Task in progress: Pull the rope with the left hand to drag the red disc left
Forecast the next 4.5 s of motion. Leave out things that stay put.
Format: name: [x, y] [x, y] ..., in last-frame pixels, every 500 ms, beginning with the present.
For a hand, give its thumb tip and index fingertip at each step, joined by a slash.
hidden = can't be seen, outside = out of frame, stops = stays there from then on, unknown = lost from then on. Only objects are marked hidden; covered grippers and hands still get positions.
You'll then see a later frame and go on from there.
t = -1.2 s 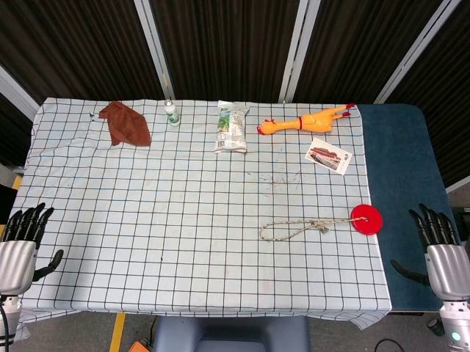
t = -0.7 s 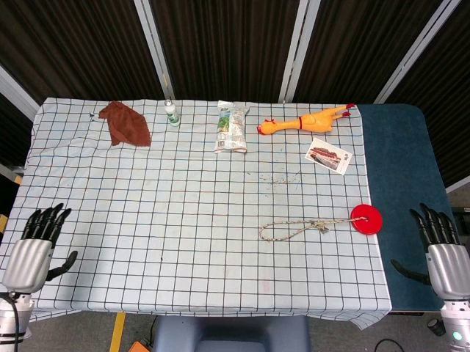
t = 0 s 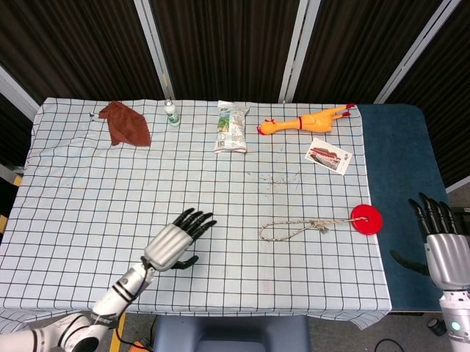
red disc: [366, 219] [366, 219] [366, 219] [364, 220] [358, 221] [348, 223] [343, 224] [257, 225] [152, 222] [127, 221]
beige knotted rope: [305, 228] [305, 228] [305, 228] [305, 230] [302, 233] [294, 235] [289, 235] [200, 217] [91, 213] [80, 206]
left robot hand: [197, 257]/[216, 221] [238, 257]/[263, 228] [243, 254]/[265, 231] [248, 249]/[263, 234] [255, 243]/[258, 236] [248, 244]/[252, 238] [240, 245]/[245, 237] [147, 211]/[151, 200] [35, 204]/[37, 194] [52, 201]/[50, 194]
right robot hand: [391, 252]/[409, 199] [407, 255]/[430, 205] [413, 256]/[440, 206] [417, 256]/[445, 206] [415, 255]/[443, 206] [413, 255]/[440, 206] [412, 254]/[438, 205] [402, 254]/[425, 204] [396, 254]/[417, 204] [394, 256]/[414, 206]

